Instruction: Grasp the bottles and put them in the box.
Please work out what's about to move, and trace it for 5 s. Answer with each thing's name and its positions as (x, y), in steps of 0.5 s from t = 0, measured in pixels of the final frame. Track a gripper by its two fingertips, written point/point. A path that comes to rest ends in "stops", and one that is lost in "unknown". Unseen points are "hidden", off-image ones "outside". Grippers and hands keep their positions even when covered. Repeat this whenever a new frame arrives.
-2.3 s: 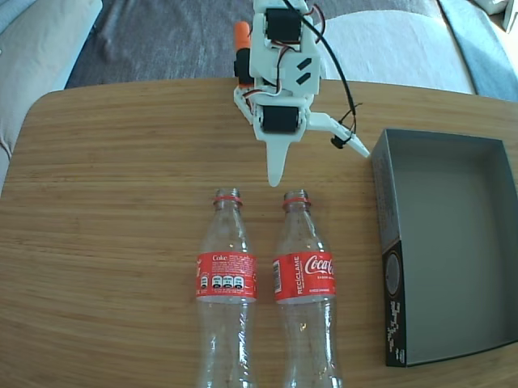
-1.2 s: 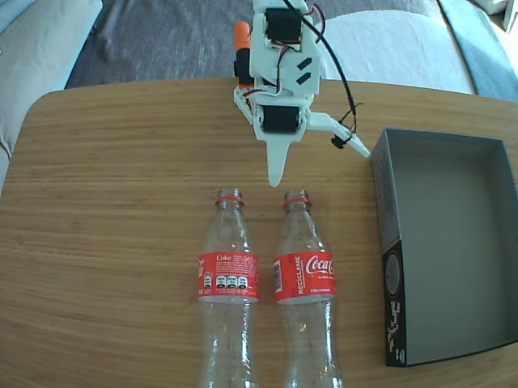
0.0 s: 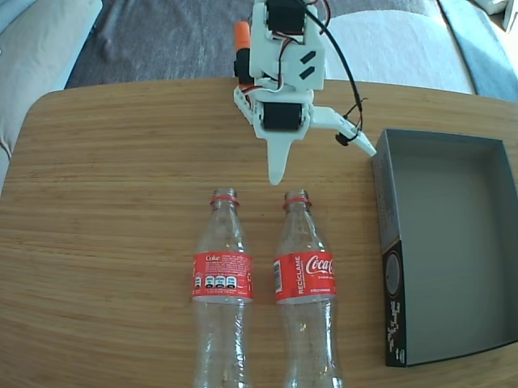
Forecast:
clear Coca-Cola bottle with red label: (223, 297) (215, 297) (225, 297) (225, 297) (214, 297) (223, 297) (225, 297) (209, 297) (215, 297) (218, 297) (220, 297)
gripper: (277, 179)/(277, 182) (284, 193)/(285, 196) (319, 180)/(322, 184) (311, 178)/(317, 179) (305, 168)/(330, 170) (296, 171)/(342, 178) (294, 196)/(341, 204) (295, 212)/(341, 219) (291, 206)/(336, 210) (290, 203)/(333, 204) (286, 210)/(329, 211)

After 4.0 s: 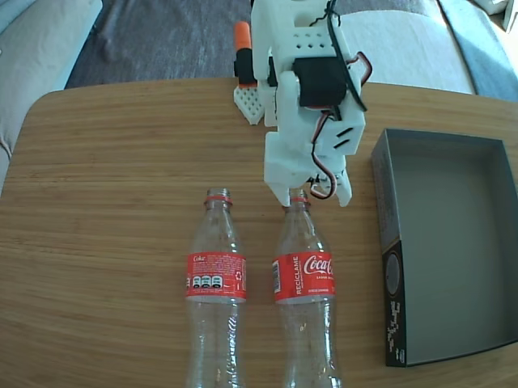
clear Coca-Cola bottle with red label: (307, 297) (307, 297) (307, 297) (307, 297) (305, 298) (303, 299) (300, 300) (295, 300) (298, 294) (361, 277) (417, 263)
clear Coca-Cola bottle with red label: (216, 297) (218, 297) (220, 297) (222, 297) (227, 297) (223, 297) (223, 297) (227, 297) (227, 297) (224, 297) (222, 297)
gripper: (291, 206)/(336, 210) (289, 202)/(333, 202) (285, 209)/(328, 210) (284, 215)/(326, 216) (281, 216)/(322, 218) (277, 219)/(317, 221) (276, 219)/(294, 221) (277, 219)/(296, 221) (291, 207)/(312, 212) (346, 182)/(367, 186) (410, 165)/(430, 163)

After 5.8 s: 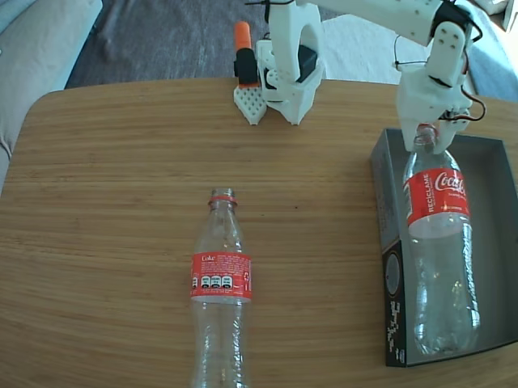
clear Coca-Cola bottle with red label: (440, 245) (442, 248) (445, 250) (447, 253) (442, 254) (448, 255) (440, 257) (437, 258) (431, 258) (438, 258) (432, 258)
gripper: (413, 150)/(431, 152) (423, 150)/(440, 151) (422, 161)/(438, 162) (419, 163)/(435, 164) (414, 164)/(430, 166) (421, 167)/(437, 168) (412, 169)/(428, 171) (412, 171)/(427, 172) (412, 171)/(448, 178) (413, 192)/(455, 208) (370, 189)/(421, 204)

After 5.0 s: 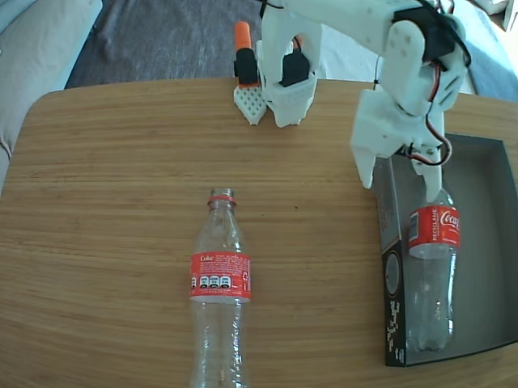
clear Coca-Cola bottle with red label: (220, 297) (221, 297) (222, 297) (222, 297) (220, 298) (215, 301) (211, 308) (223, 307) (227, 307) (216, 308) (216, 308)
gripper: (370, 189)/(421, 204) (287, 202)/(339, 218) (238, 210)/(287, 222) (210, 220)/(257, 229) (225, 213)/(270, 220) (228, 216)/(272, 222) (224, 218)/(269, 224) (209, 229)/(257, 236) (205, 229)/(254, 236) (200, 222)/(247, 223) (194, 231)/(240, 231)

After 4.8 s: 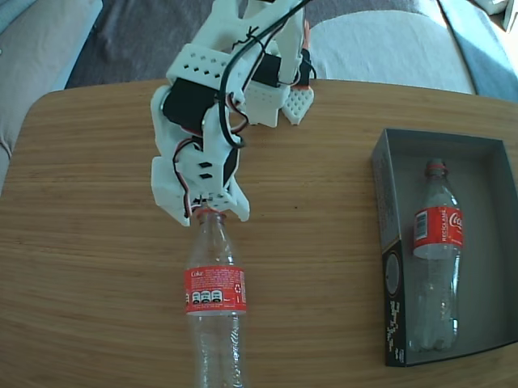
clear Coca-Cola bottle with red label: (216, 308) (215, 308) (217, 308) (220, 307) (202, 309) (194, 311) (189, 308) (289, 300) (413, 278) (474, 227) (493, 229)
gripper: (192, 228)/(239, 228) (191, 229)/(235, 231) (186, 228)/(230, 232) (195, 233)/(239, 237) (195, 234)/(215, 235) (190, 238)/(207, 239) (213, 225)/(231, 230) (313, 213)/(333, 220) (405, 178)/(424, 181) (437, 137)/(454, 138) (450, 141)/(465, 141)

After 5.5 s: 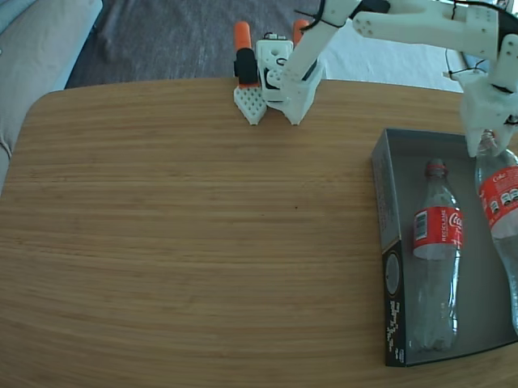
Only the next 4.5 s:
clear Coca-Cola bottle with red label: (511, 234) (504, 236) (497, 238) (492, 234) (503, 234) (507, 234) (498, 242) (485, 250) (477, 249) (476, 249)
gripper: (477, 155)/(492, 154) (474, 159)/(487, 159) (470, 155)/(484, 156) (469, 152)/(483, 155) (480, 152)/(494, 153) (483, 155)/(496, 156) (484, 156)/(505, 158) (476, 166)/(504, 172) (467, 214)/(491, 219) (410, 231)/(412, 232)

